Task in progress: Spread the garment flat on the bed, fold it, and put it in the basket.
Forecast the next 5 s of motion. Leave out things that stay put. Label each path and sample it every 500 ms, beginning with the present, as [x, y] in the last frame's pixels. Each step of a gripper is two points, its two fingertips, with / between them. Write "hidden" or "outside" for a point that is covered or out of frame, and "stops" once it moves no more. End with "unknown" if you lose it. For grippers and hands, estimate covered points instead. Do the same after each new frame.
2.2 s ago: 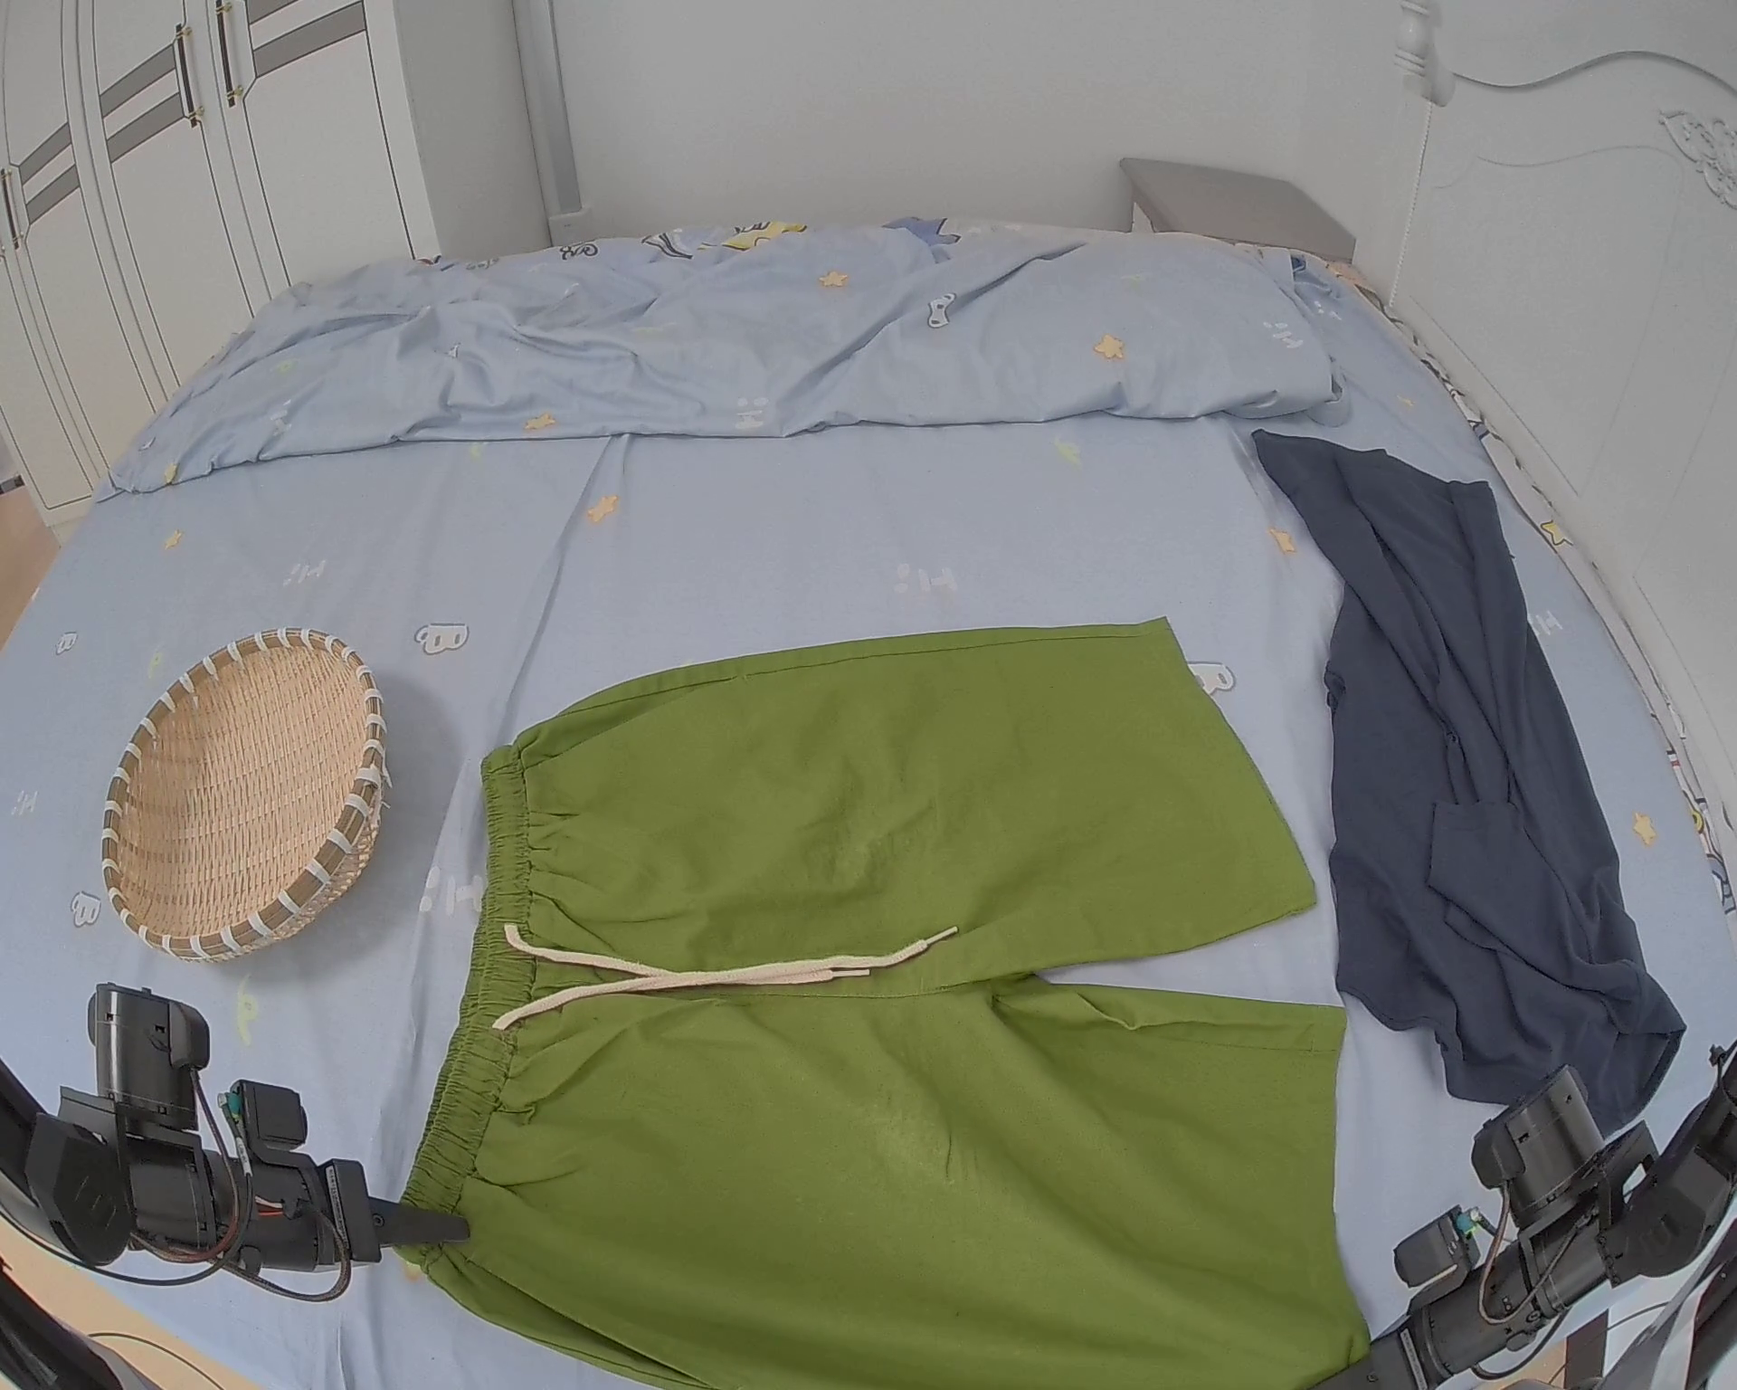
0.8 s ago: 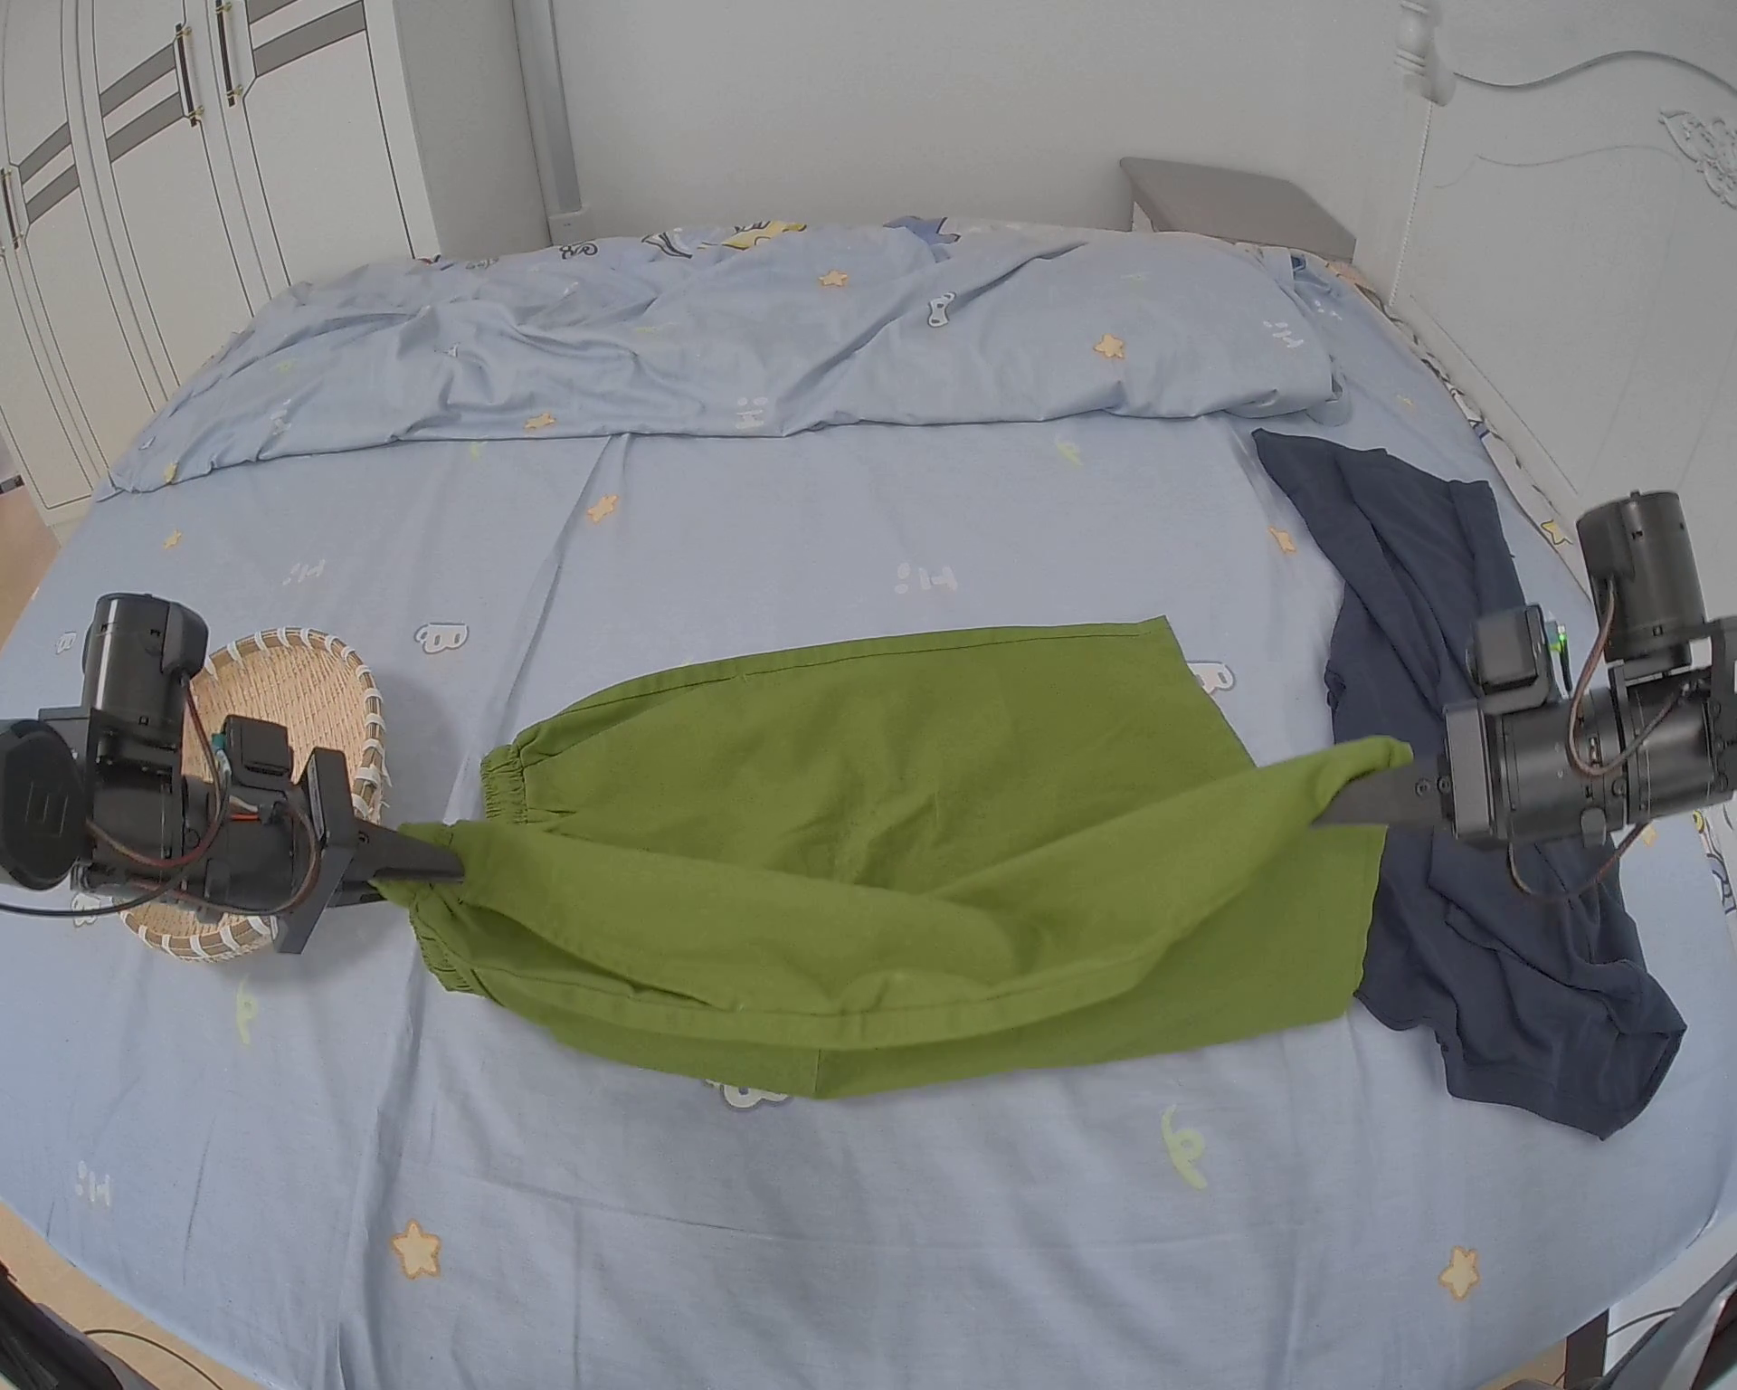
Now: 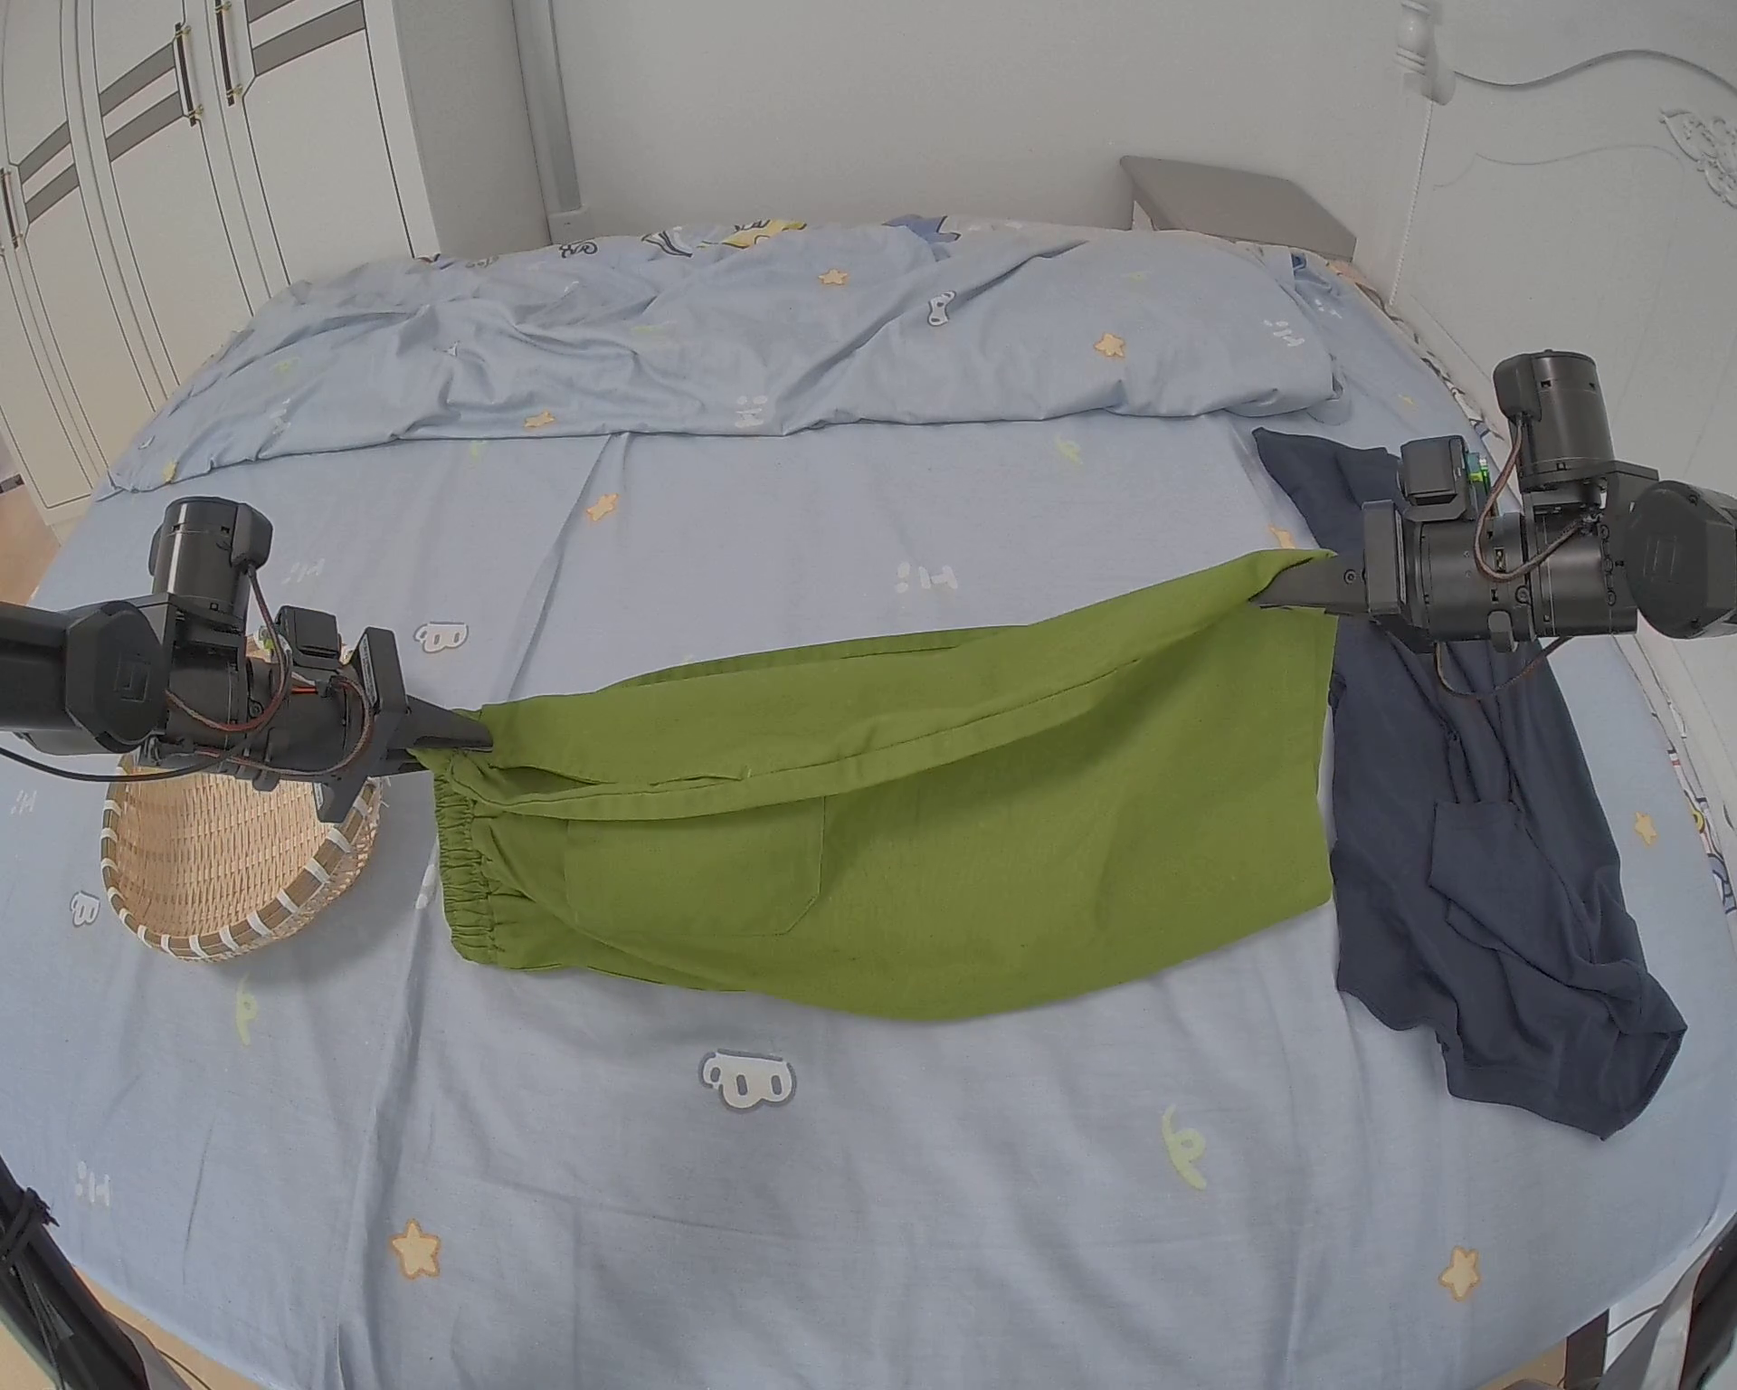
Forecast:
green shorts: [909, 804] [905, 795] [900, 789] [896, 797] [887, 804] [885, 804] [872, 780] stops
robot's left gripper: [470, 741]/[477, 730] [483, 713]/[491, 702] [491, 712]/[499, 702] [504, 717]/[512, 708] [485, 759]/[553, 675] [557, 753]/[635, 672] [543, 660]/[609, 570] [538, 679]/[605, 587] [521, 665]/[589, 573] [522, 687]/[589, 597] [486, 828]/[557, 749]
robot's right gripper: [1247, 595]/[1254, 598] [1237, 577]/[1243, 580] [1232, 591]/[1238, 594] [1220, 614]/[1226, 616] [1164, 635]/[1224, 657] [1149, 649]/[1217, 672] [1154, 640]/[1223, 664] [1120, 672]/[1190, 691] [1069, 767]/[1152, 776] [1141, 788]/[1222, 804] [1167, 694]/[1247, 720]

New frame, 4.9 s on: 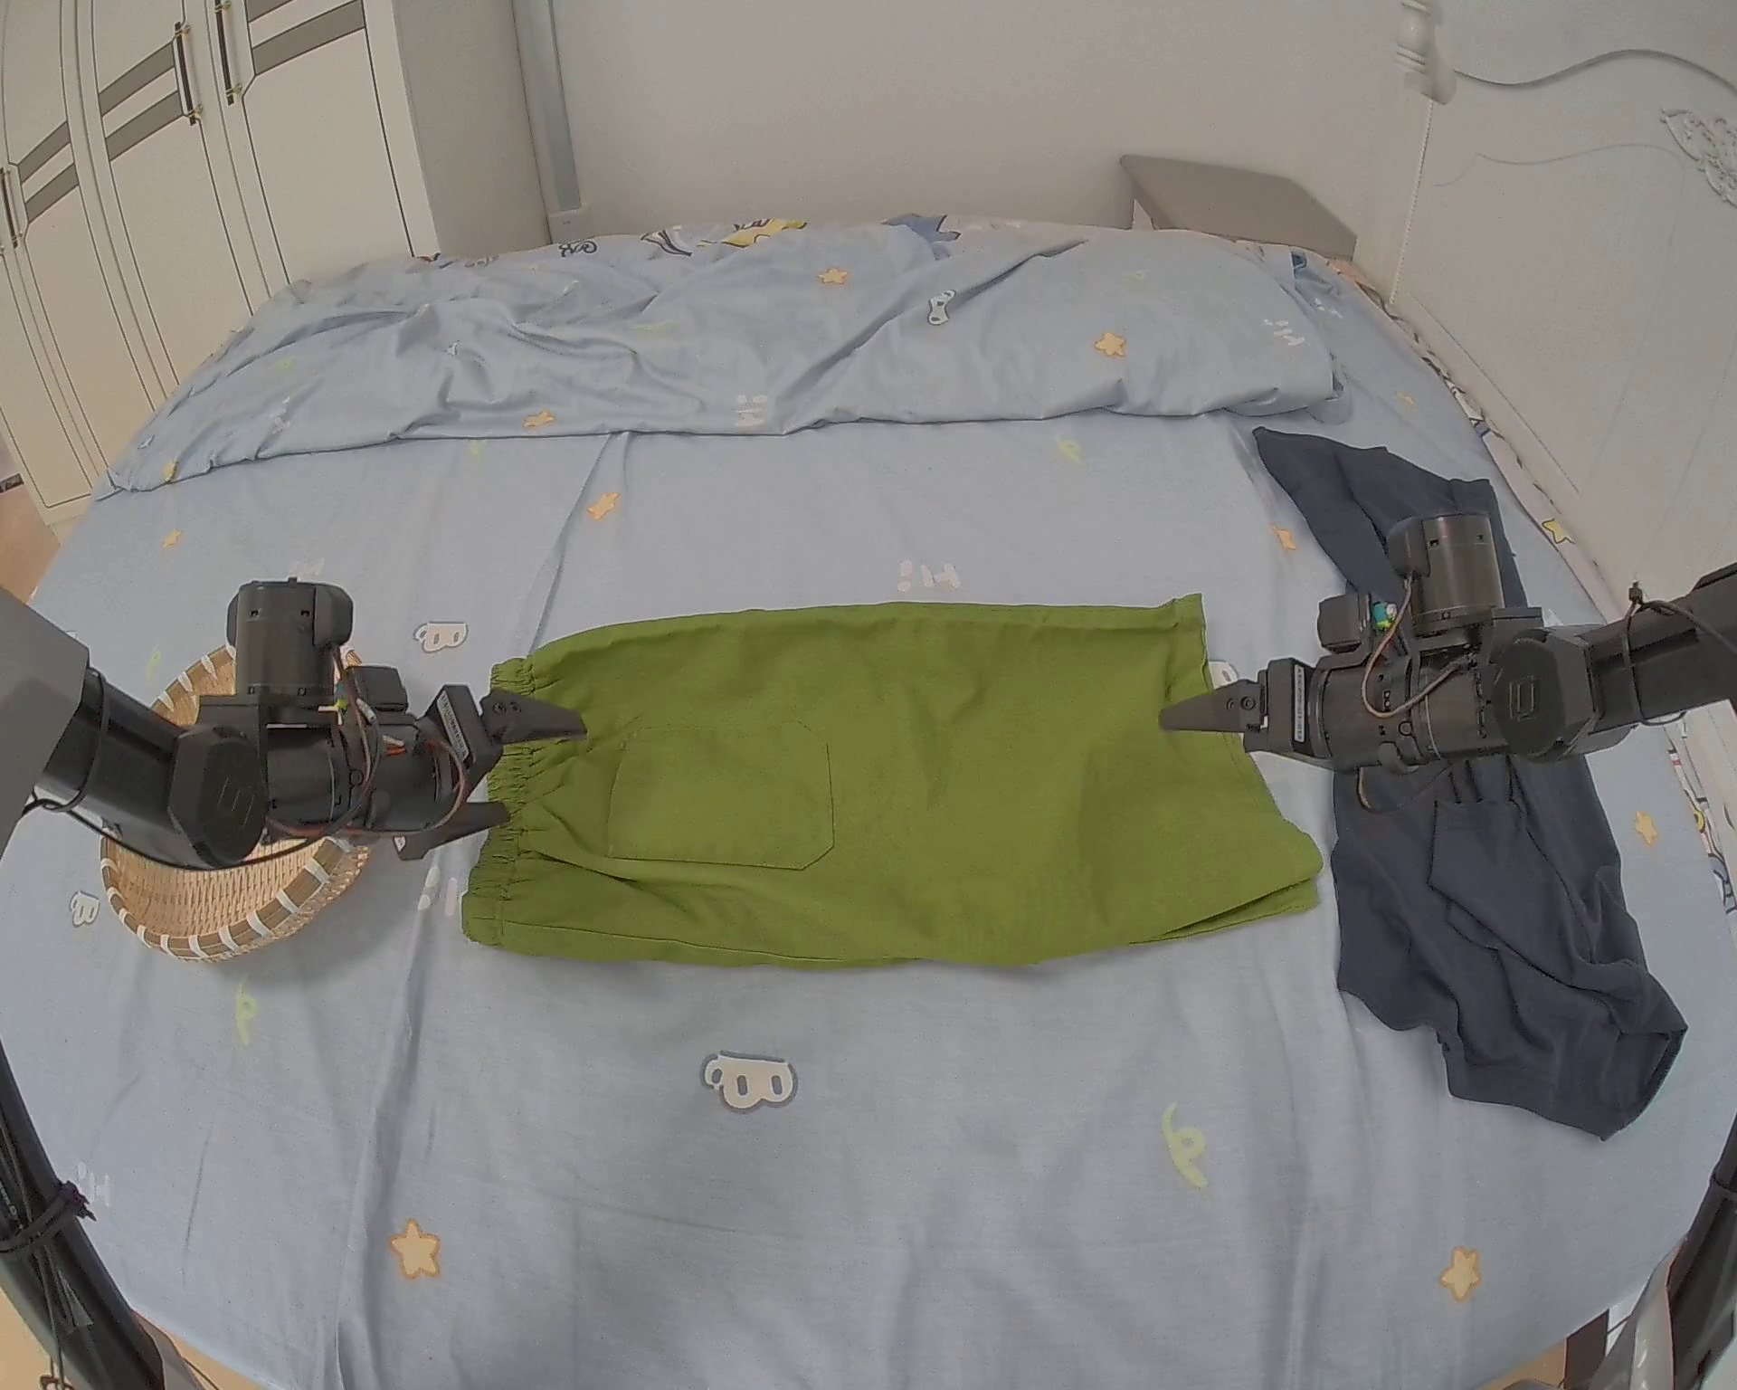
green shorts: [874, 785] [874, 785] [874, 785] [874, 785] [871, 785] [854, 785] [840, 785] [837, 786] [839, 787] [841, 787] [841, 834]
robot's left gripper: [494, 816]/[566, 734] [458, 860]/[533, 795] [475, 886]/[553, 836] [504, 883]/[571, 822] [504, 875]/[550, 816] [503, 846]/[511, 835] [458, 799]/[465, 786] [458, 795]/[465, 783] [464, 798]/[472, 786] [464, 799]/[472, 787] [455, 821]/[462, 809]
robot's right gripper: [1161, 715]/[1242, 736] [1205, 665]/[1283, 700] [1206, 663]/[1284, 697] [1195, 670]/[1274, 702] [1189, 676]/[1267, 707] [1194, 682]/[1273, 714] [1234, 767]/[1313, 798] [1203, 853]/[1272, 886] [1174, 854]/[1234, 897] [1224, 870]/[1229, 875] [1260, 883]/[1266, 888]

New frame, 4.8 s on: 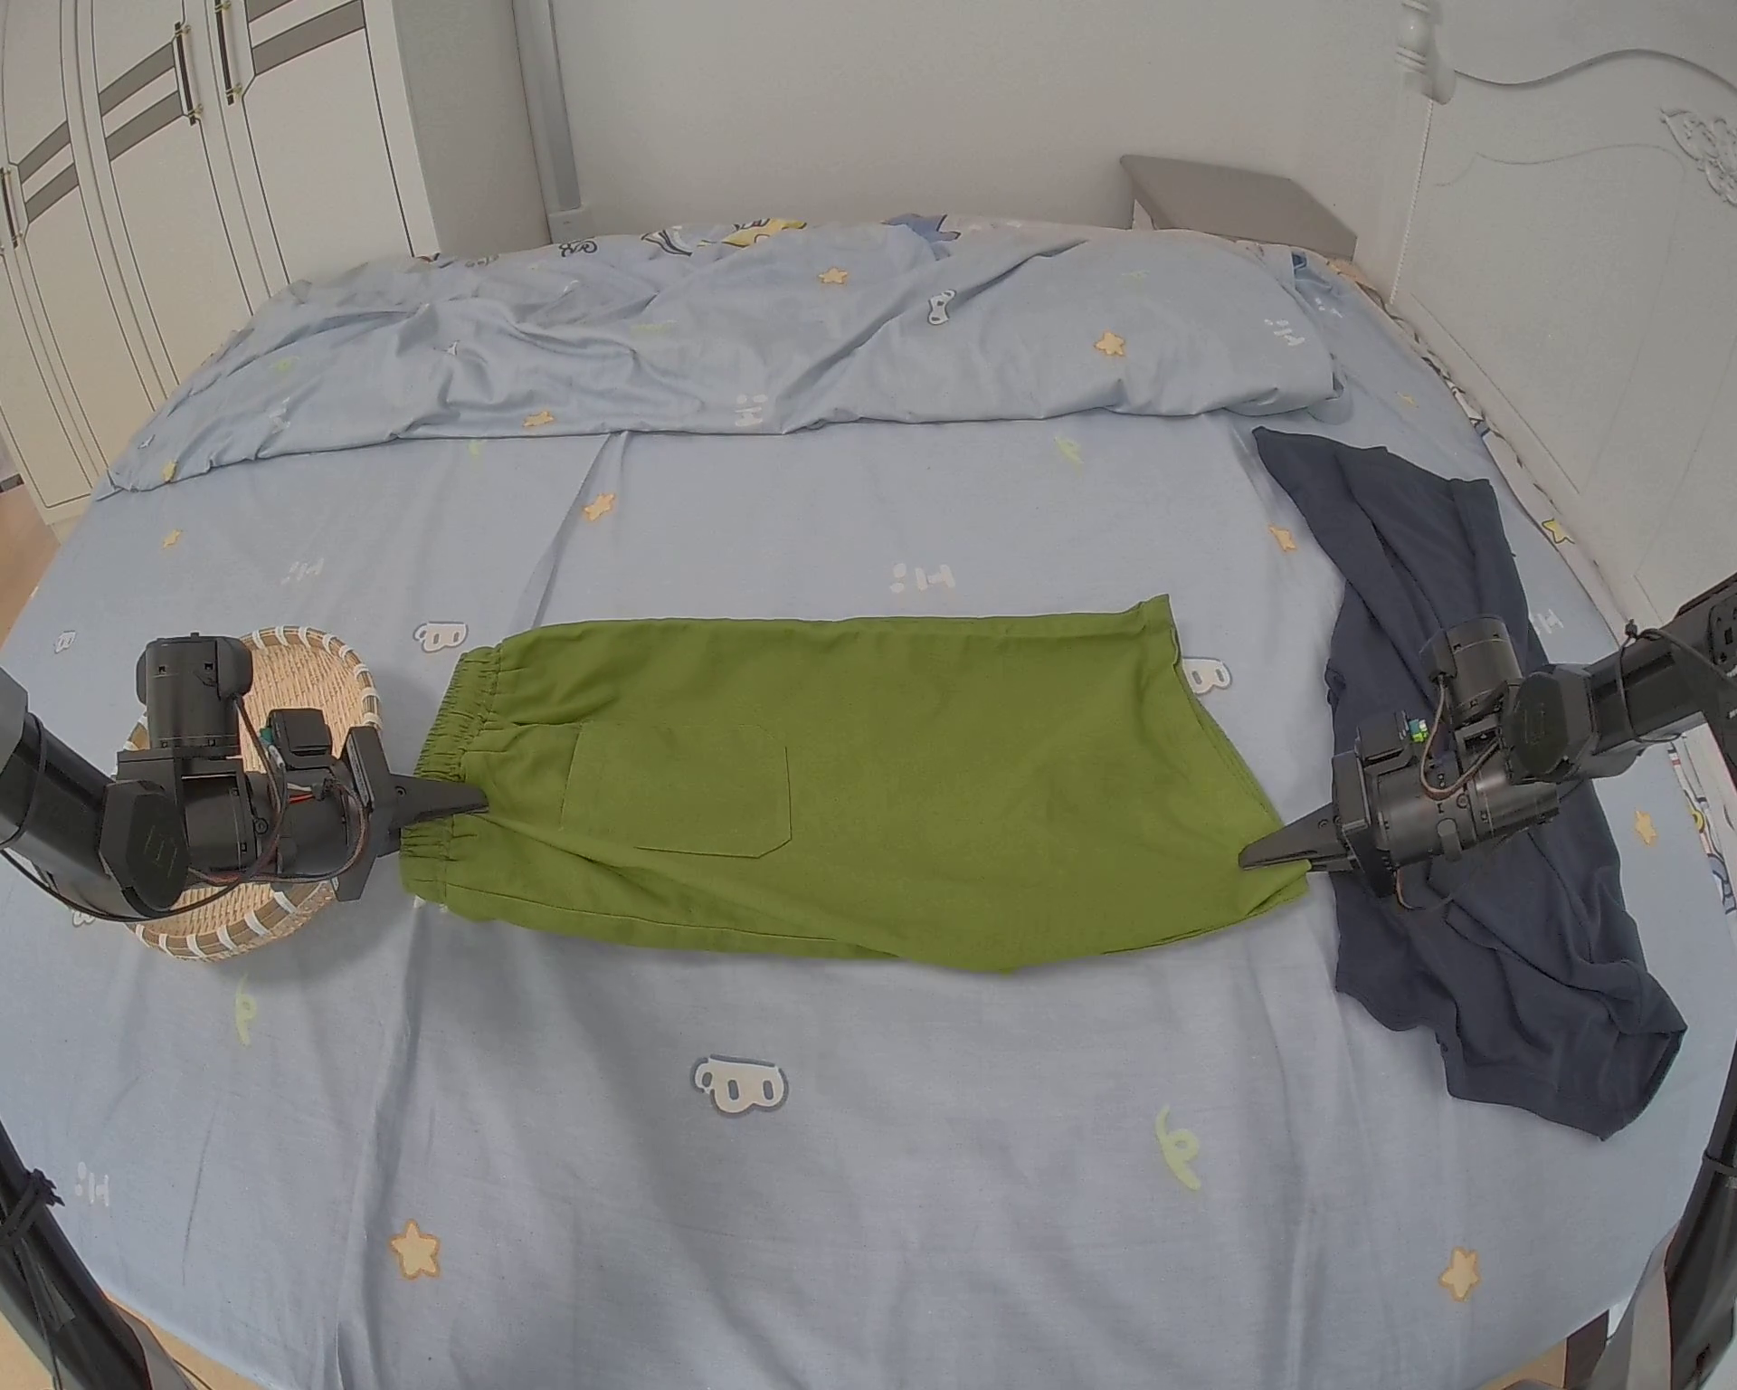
green shorts: [844, 787] [837, 905] [830, 1023] [822, 1140] [779, 1124] [735, 1107] [721, 1095] [823, 1099] [896, 1121] [923, 1144] [934, 1156]
robot's left gripper: [464, 804]/[471, 791] [425, 907]/[432, 896] [394, 1106]/[402, 1101] [370, 1129]/[378, 1125] [323, 1090]/[332, 1086] [217, 989]/[227, 988] [338, 967]/[351, 974] [617, 985]/[635, 1004] [887, 1098]/[913, 1118] [1014, 1122]/[1082, 1159] [1002, 1086]/[1194, 1127]
robot's right gripper: [1240, 861]/[1245, 867] [1288, 1019]/[1294, 1022] [1311, 1221]/[1317, 1219] [1293, 1276]/[1322, 1262] [1313, 1110]/[1357, 1110] [1392, 900]/[1416, 925] [1403, 890]/[1424, 913] [1396, 904]/[1417, 923] [1383, 920]/[1408, 938] [1369, 936]/[1397, 951] [1363, 943]/[1392, 957]

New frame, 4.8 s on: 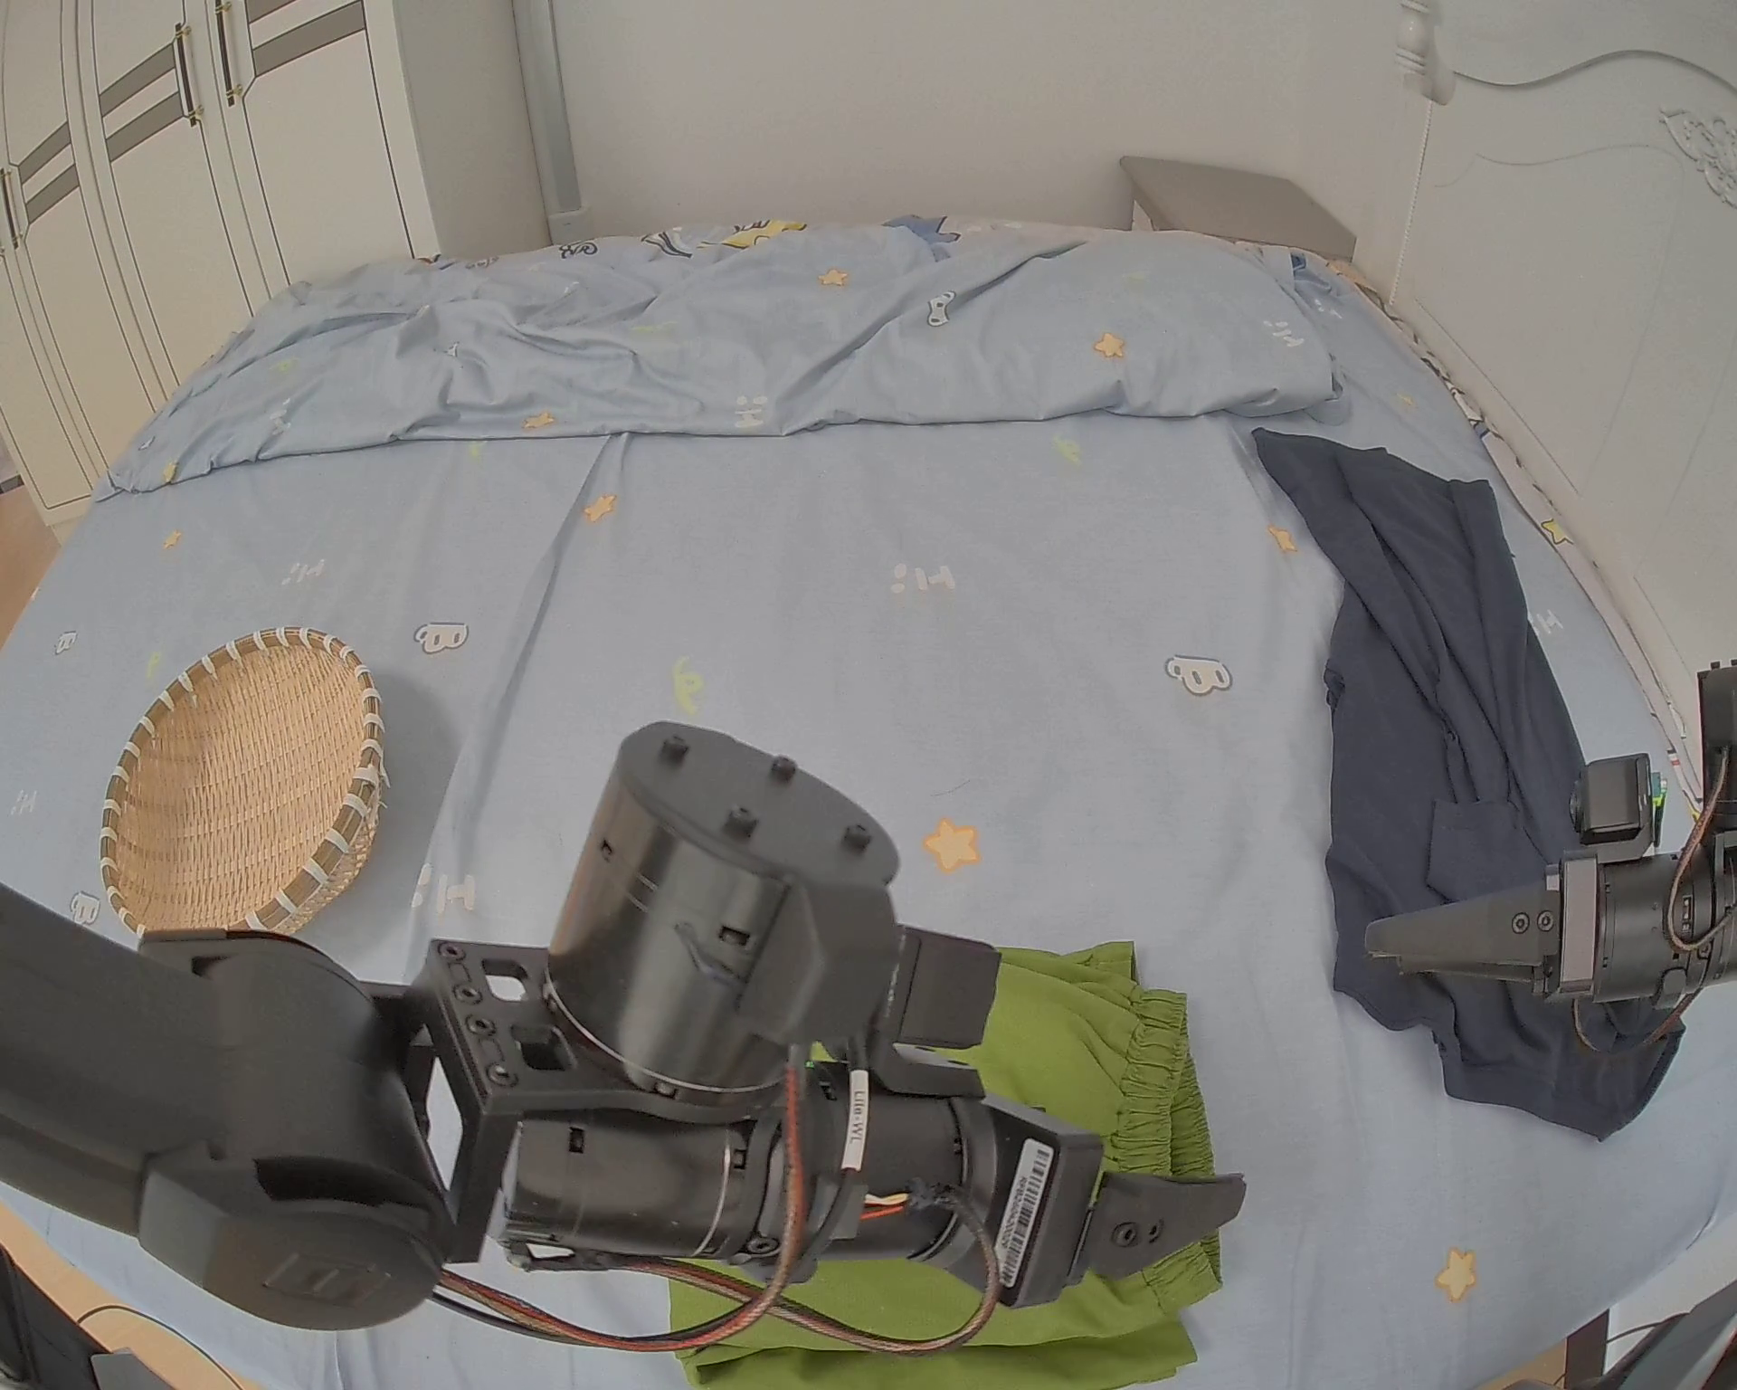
green shorts: [934, 1156] [934, 1156] [934, 1156] [934, 1156] [932, 1152] [837, 1114] [715, 1052] [670, 1015] [662, 1026] [660, 1018] [624, 874]
wicker basket: [244, 793] [244, 793] [244, 793] [244, 793] [244, 793] [244, 793] [244, 793] [264, 795] [312, 801] [410, 809] [442, 825]
robot's left gripper: [1037, 1107]/[1229, 1180] [797, 1040]/[942, 1042] [624, 1110]/[706, 1098] [741, 1154]/[829, 1164] [824, 1174]/[835, 1173] [730, 1086]/[738, 1081] [600, 959]/[608, 953] [573, 984]/[581, 979] [579, 980]/[588, 976] [589, 968]/[598, 964] [591, 784]/[600, 782]
robot's right gripper: [1364, 942]/[1393, 956] [1364, 942]/[1393, 956] [1364, 942]/[1392, 955] [1355, 961]/[1384, 969] [1349, 969]/[1378, 975] stops

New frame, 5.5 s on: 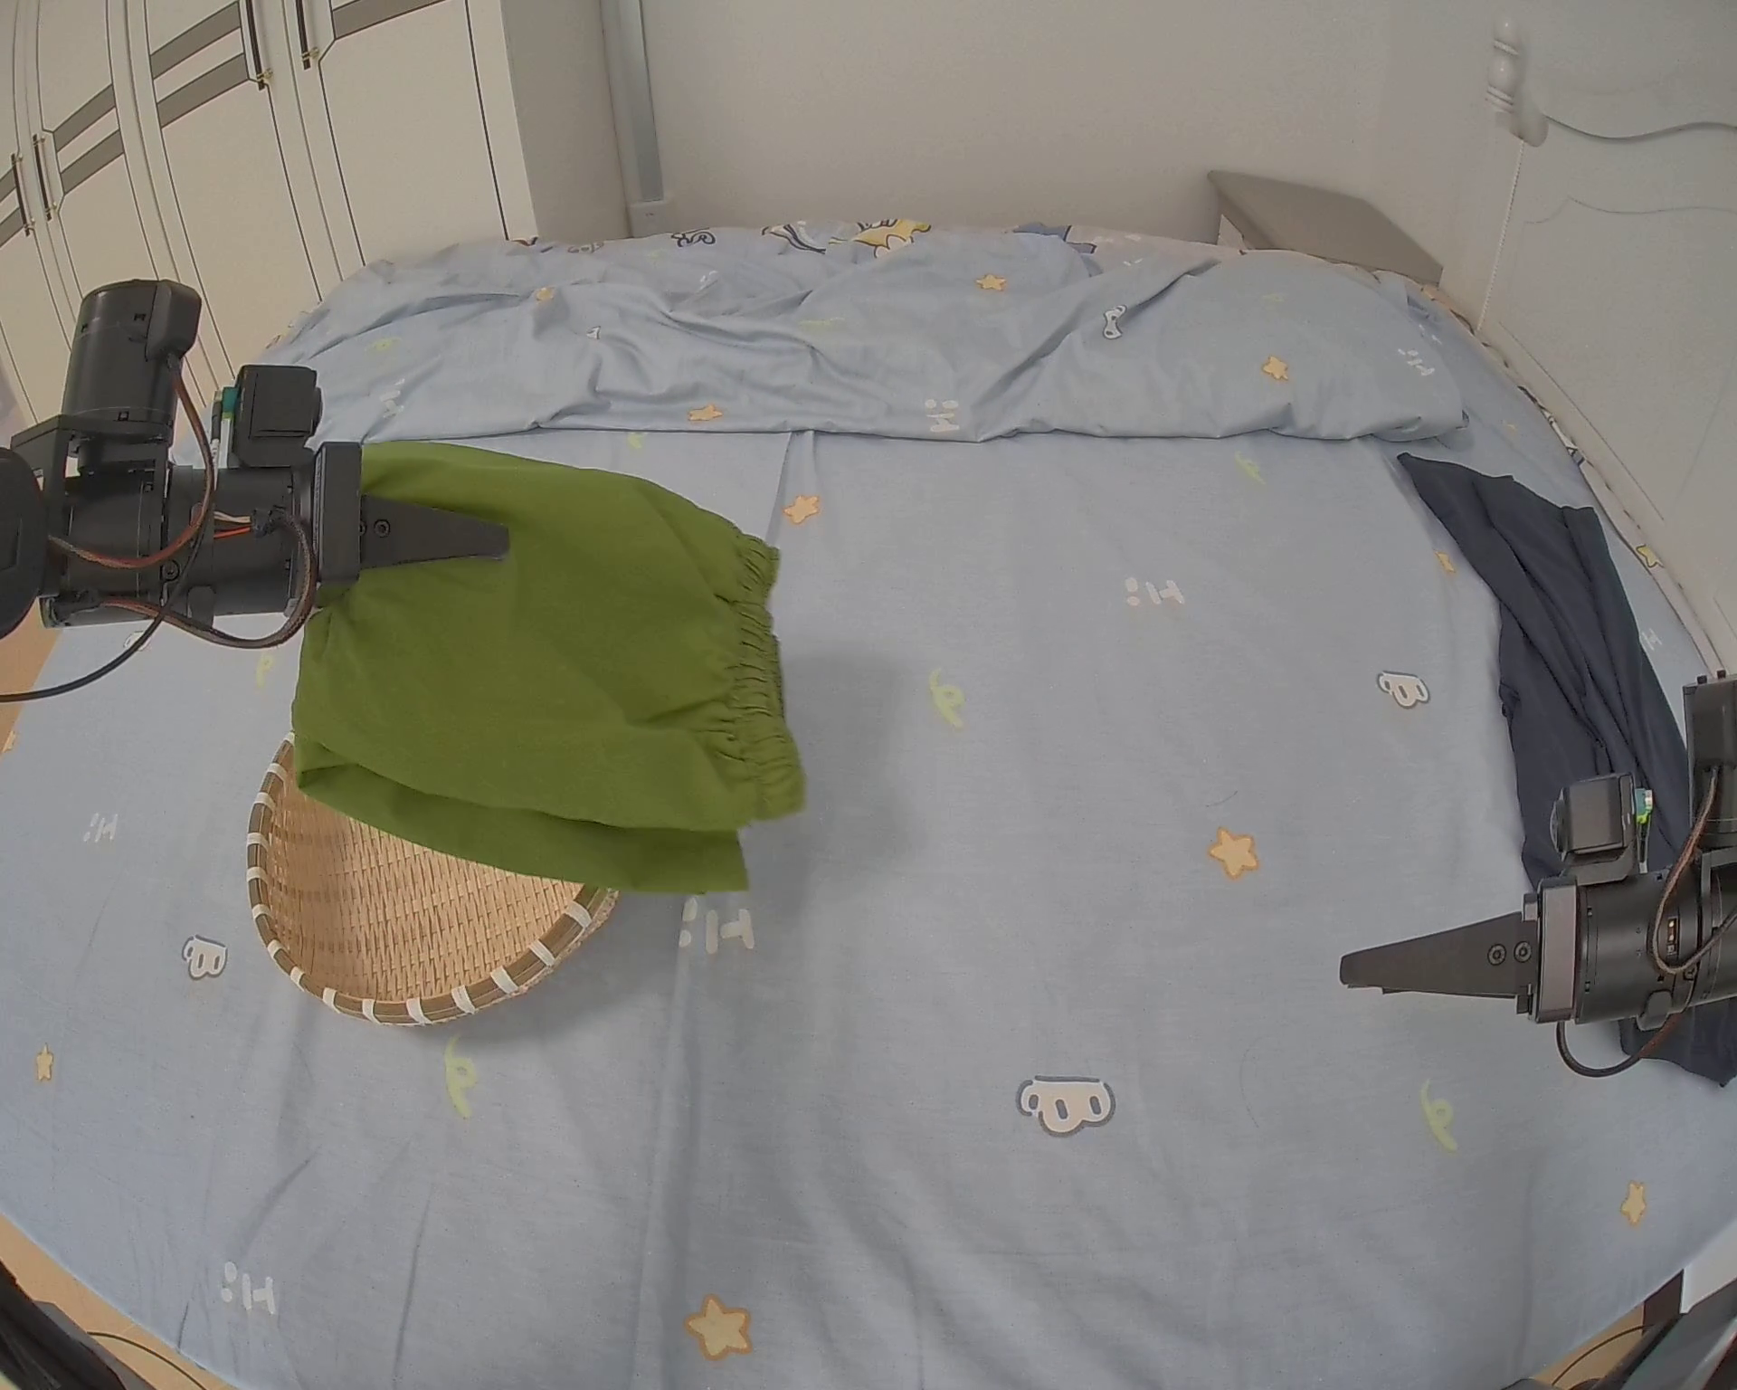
green shorts: [537, 665] [508, 745] [473, 795] [442, 820] stops
wicker basket: [442, 825] [437, 823] [414, 834] [386, 850] stops
robot's left gripper: [485, 527]/[492, 522] [407, 688]/[414, 683] [356, 841]/[364, 836] [352, 876]/[362, 872] [336, 903]/[401, 881] [278, 829]/[377, 787] [206, 749]/[308, 697] [52, 902]/[134, 886] [85, 1166]/[187, 1228] [83, 1164]/[204, 1236] [83, 1165]/[208, 1241]
robot's right gripper: [1338, 973]/[1374, 977] [1337, 977]/[1374, 978] [1344, 977]/[1378, 975] [1345, 980]/[1378, 976] [1344, 984]/[1376, 979] [1344, 985]/[1376, 980] [1377, 997]/[1415, 972] [1550, 1147]/[1573, 1050] [1578, 1291]/[1630, 1169] [1630, 1163]/[1707, 1111] [1633, 1150]/[1725, 1105]

